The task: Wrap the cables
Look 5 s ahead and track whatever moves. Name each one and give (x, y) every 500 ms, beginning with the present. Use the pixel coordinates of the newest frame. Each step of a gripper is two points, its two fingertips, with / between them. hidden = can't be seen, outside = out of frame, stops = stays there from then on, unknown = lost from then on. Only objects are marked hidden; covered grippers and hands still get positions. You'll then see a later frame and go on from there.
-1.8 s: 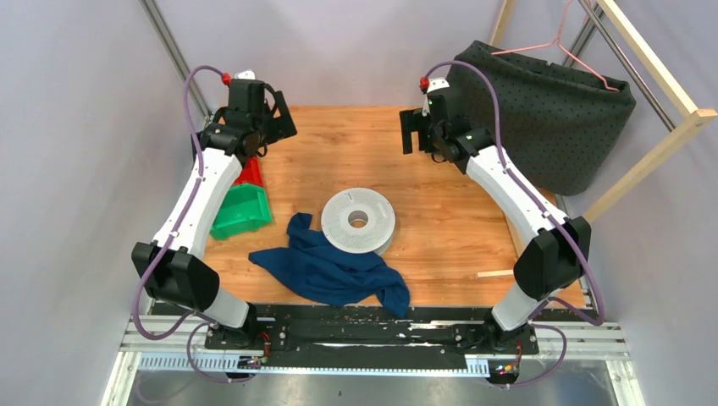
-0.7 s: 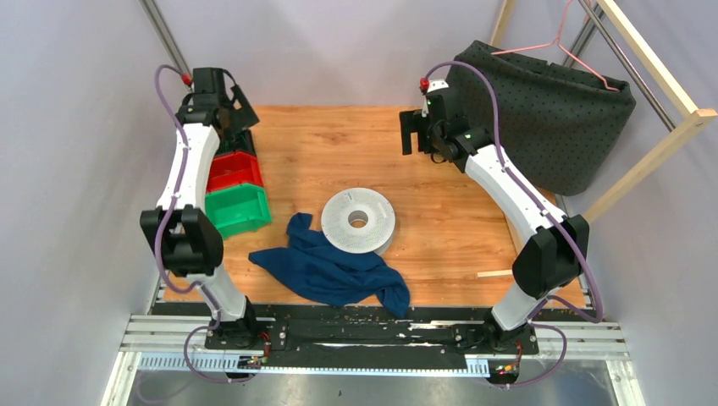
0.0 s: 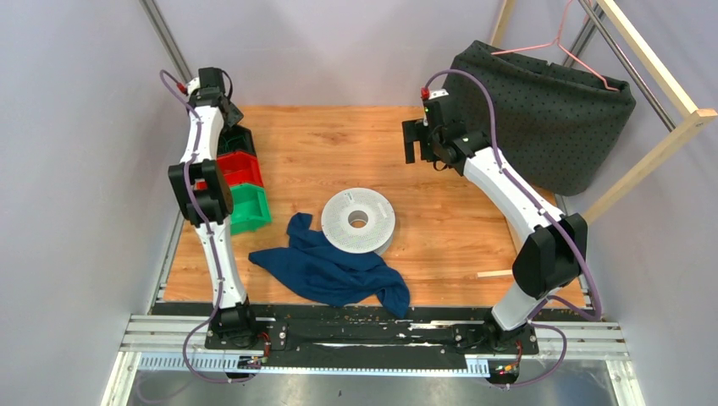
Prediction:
thin green cable: (230, 142) (230, 142) (227, 136) (288, 126) (342, 130) (356, 139) (363, 137) (403, 133) (422, 158) (423, 156) (431, 128)
robot's left gripper: (217, 137)/(233, 123) (219, 143)/(222, 140) (219, 120)/(219, 120) (247, 43)/(247, 43) (350, 74)/(350, 74) (360, 68)/(360, 68) (363, 62)/(363, 62) (336, 56)/(336, 56) (377, 100)/(377, 100) (370, 80)/(370, 80) (374, 62)/(374, 62)
robot's right gripper: (411, 154)/(444, 149) (412, 158)/(444, 152) (411, 153)/(444, 148) (415, 136)/(449, 129) (393, 108)/(425, 95) (368, 144)/(390, 132) (359, 126)/(362, 125) (422, 97)/(422, 97) (454, 124)/(454, 124) (470, 93)/(470, 93) (445, 160)/(445, 160)

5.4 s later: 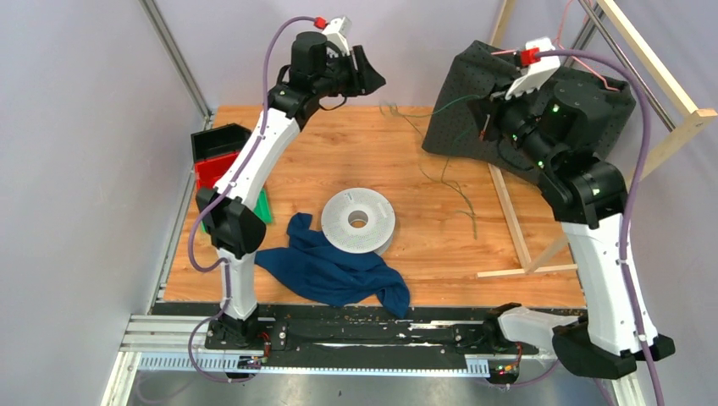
thin green cable: (439, 151) (435, 190) (411, 182) (417, 195) (410, 184) (410, 181) (398, 147) (382, 167) (380, 157) (376, 143) (361, 127)
robot's left gripper: (371, 82)/(385, 81) (375, 117)/(394, 120) (390, 139)/(403, 147) (403, 121)/(416, 127) (414, 127)/(424, 130) (421, 128)/(421, 128) (407, 82)/(408, 82) (403, 75)/(403, 75) (401, 72)/(401, 72) (400, 72)/(400, 72) (305, 61)/(305, 61)
robot's right gripper: (467, 100)/(467, 100) (445, 98)/(445, 98) (430, 120)/(430, 120) (424, 117)/(424, 117) (421, 119)/(421, 119) (417, 124)/(423, 124) (416, 151)/(443, 146) (413, 157)/(437, 153) (401, 163)/(422, 158) (403, 171)/(404, 171) (443, 142)/(446, 141)

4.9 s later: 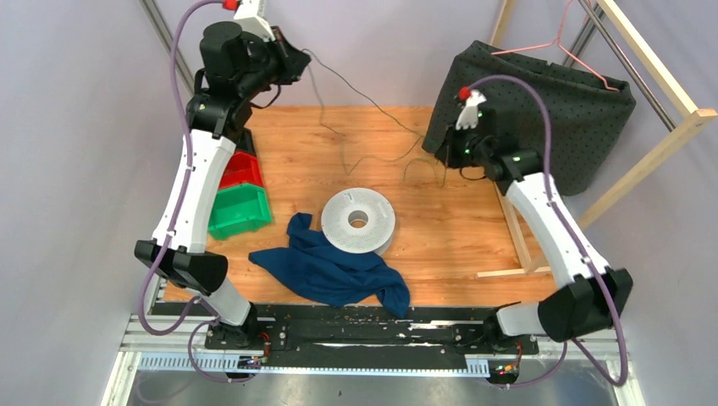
thin green cable: (369, 132) (339, 124) (324, 132) (342, 138) (334, 136) (340, 135) (340, 135) (340, 135) (340, 135) (341, 135) (351, 137)
robot's left gripper: (312, 57)/(312, 57) (319, 55)/(319, 55) (337, 44)/(337, 44) (342, 42)/(342, 42) (343, 40)/(343, 40) (343, 36)/(343, 36) (346, 34)/(346, 34) stops
robot's right gripper: (436, 154)/(437, 153) (458, 169)/(465, 169) (385, 146)/(403, 138) (376, 146)/(394, 138) (375, 150)/(396, 142) (369, 165)/(388, 159) (356, 170)/(373, 164) (346, 168)/(361, 162) (362, 165)/(379, 162) (364, 170)/(380, 164) (353, 169)/(353, 169)

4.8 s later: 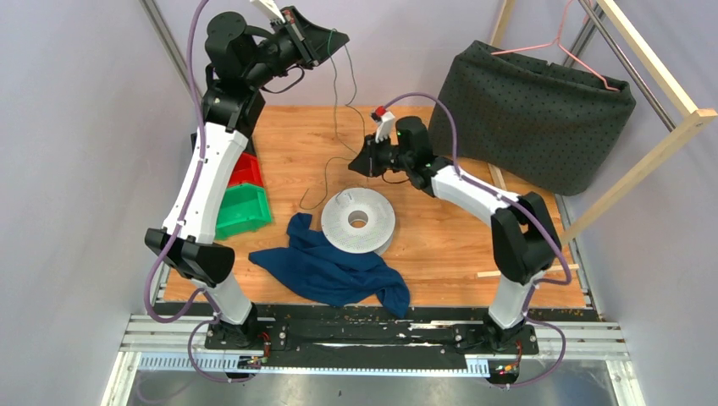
thin green cable: (343, 135) (364, 145) (382, 172) (388, 178) (381, 174) (379, 174) (379, 174) (373, 171) (365, 166) (362, 172) (362, 174)
robot's left gripper: (348, 36)/(348, 36) (394, 57)/(401, 56) (360, 106)/(385, 104) (344, 179)/(368, 176) (390, 158)/(404, 162) (418, 145)/(431, 155) (427, 152)/(432, 156) (398, 147)/(398, 147) (384, 146)/(384, 146) stops
robot's right gripper: (349, 166)/(351, 165) (417, 168)/(417, 168) (443, 158)/(443, 158) (426, 146)/(426, 146) (419, 125)/(419, 125) (412, 135)/(412, 135) (409, 131)/(409, 131) (404, 139)/(415, 153) (376, 182)/(388, 166) (372, 175)/(388, 158) (375, 161)/(375, 161)

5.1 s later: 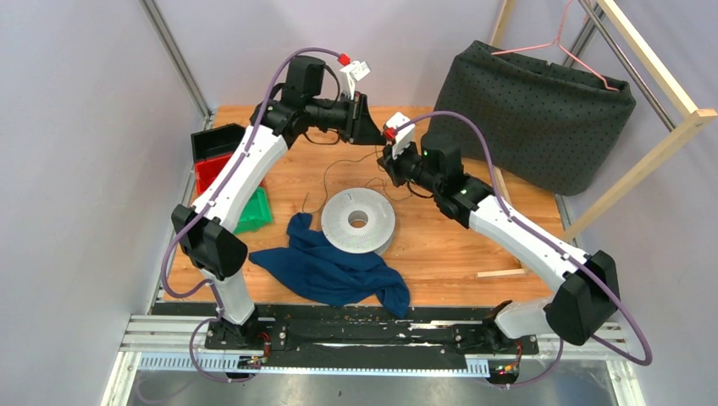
thin green cable: (362, 174) (389, 179) (393, 178) (393, 178) (393, 178) (393, 178) (393, 177) (392, 175) (389, 171) (386, 180) (386, 181)
light grey spool: (358, 221) (358, 221) (358, 221) (360, 218) (366, 203) (353, 194) stops
robot's left gripper: (384, 141)/(387, 142) (332, 126)/(358, 128) (318, 205)/(343, 199) (336, 211)/(345, 208) (352, 166)/(352, 166) (363, 165)/(363, 165) (353, 175)/(361, 176) (360, 156)/(372, 157) (330, 154)/(347, 154) (310, 159)/(335, 164) (312, 171)/(336, 180)
robot's right gripper: (378, 160)/(378, 160) (460, 148)/(460, 148) (448, 159)/(448, 159) (443, 160)/(443, 160) (442, 155)/(442, 155) (441, 154)/(441, 154) (439, 151)/(439, 151) (432, 144)/(432, 144) (382, 119)/(382, 119) (348, 161)/(348, 161) (345, 163)/(345, 163)

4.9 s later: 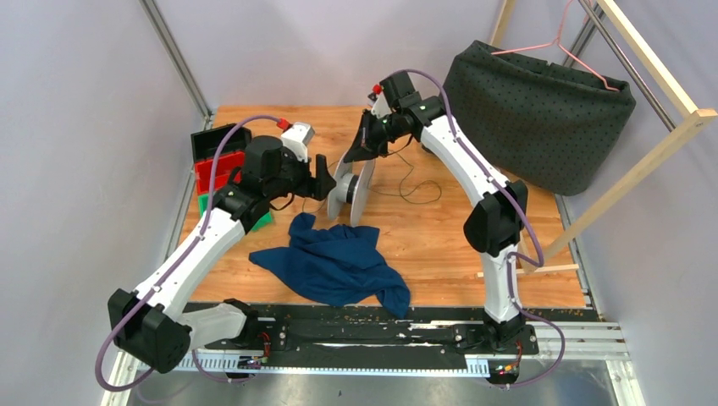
light grey spool: (350, 190) (350, 190) (350, 190) (350, 190) (350, 190) (350, 189) (349, 186) (347, 187) (345, 187) (345, 187) (335, 182)
robot's left gripper: (312, 174)/(336, 182) (313, 176)/(337, 187) (317, 173)/(341, 186) (315, 176)/(339, 185) (317, 180)/(341, 186) (323, 177)/(339, 180) (333, 176)/(335, 176) (332, 175)/(333, 175) (329, 170)/(329, 171) (334, 170)/(334, 171) (320, 162)/(321, 163)
robot's right gripper: (345, 161)/(345, 161) (343, 168)/(343, 168) (339, 167)/(339, 167) (336, 166)/(336, 166) (336, 166)/(336, 166) (336, 165)/(336, 165) (336, 164)/(336, 164) (351, 145)/(364, 164) (388, 161)/(403, 167) (380, 183)/(394, 178) (375, 201)/(388, 188)

